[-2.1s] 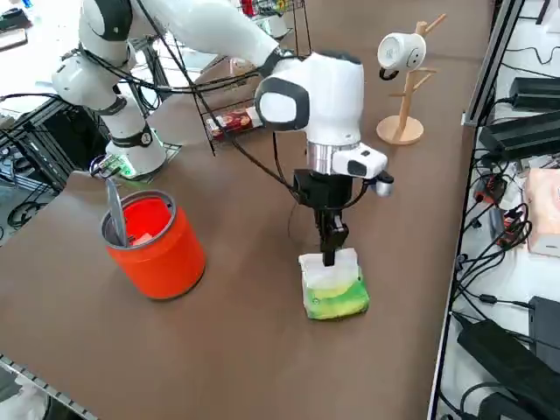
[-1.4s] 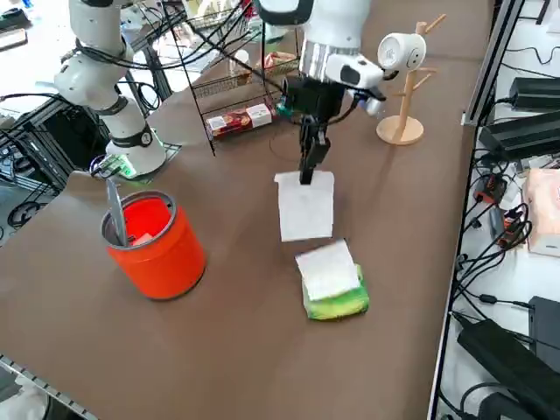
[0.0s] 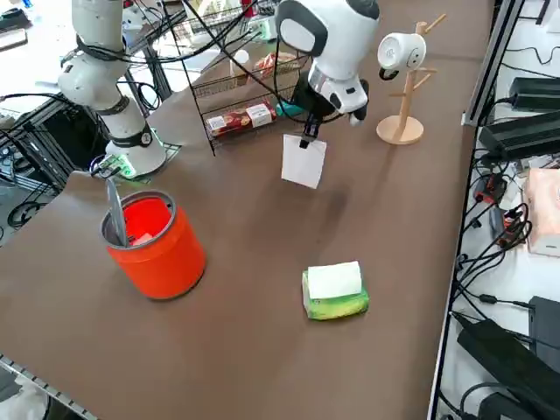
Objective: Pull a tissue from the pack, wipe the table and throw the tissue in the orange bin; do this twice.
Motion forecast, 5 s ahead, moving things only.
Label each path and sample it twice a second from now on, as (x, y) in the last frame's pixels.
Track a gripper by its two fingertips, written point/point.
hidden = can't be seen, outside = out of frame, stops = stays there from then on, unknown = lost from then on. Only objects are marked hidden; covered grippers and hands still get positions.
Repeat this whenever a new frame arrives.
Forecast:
white tissue: (304, 161) (304, 172) (302, 181) (300, 190) (300, 189) (301, 190) (302, 192) (304, 189) (303, 191) (300, 195) (297, 200)
gripper: (304, 143)/(304, 143) (303, 162)/(303, 161) (293, 181)/(293, 180) (296, 186)/(296, 186) (299, 184)/(299, 184) (296, 186)/(296, 186) (299, 196)/(299, 196) (301, 196)/(301, 196) (306, 184)/(306, 183) (303, 190)/(303, 190) (298, 200)/(298, 200)

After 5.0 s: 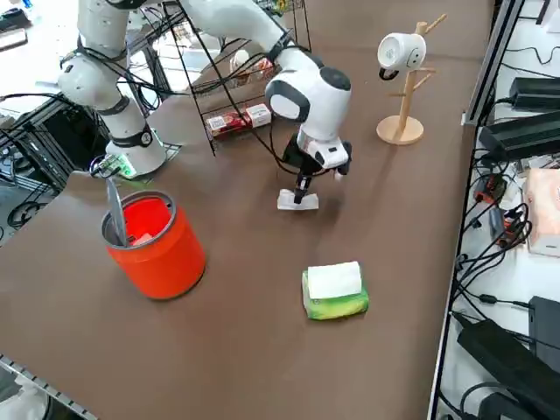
white tissue: (297, 200) (280, 184) (243, 172) (199, 162) (162, 158) (149, 175) (148, 198) (147, 210) hidden hidden hidden
gripper: (298, 200)/(298, 200) (285, 175)/(285, 174) (243, 164)/(243, 164) (193, 143)/(194, 142) (159, 144)/(159, 144) (148, 167)/(148, 167) (144, 200)/(144, 199) (141, 204)/(142, 204) (142, 211)/(145, 208) (139, 216)/(155, 199) (165, 201)/(180, 181)

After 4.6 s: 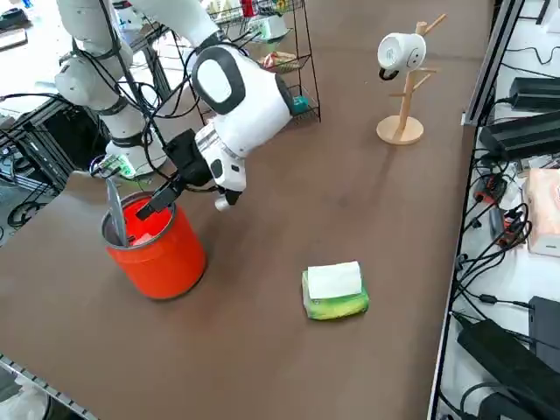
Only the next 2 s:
gripper: (141, 216)/(158, 196) (179, 193)/(193, 172) (231, 155)/(243, 131) (255, 113)/(267, 88) (267, 73)/(283, 50)

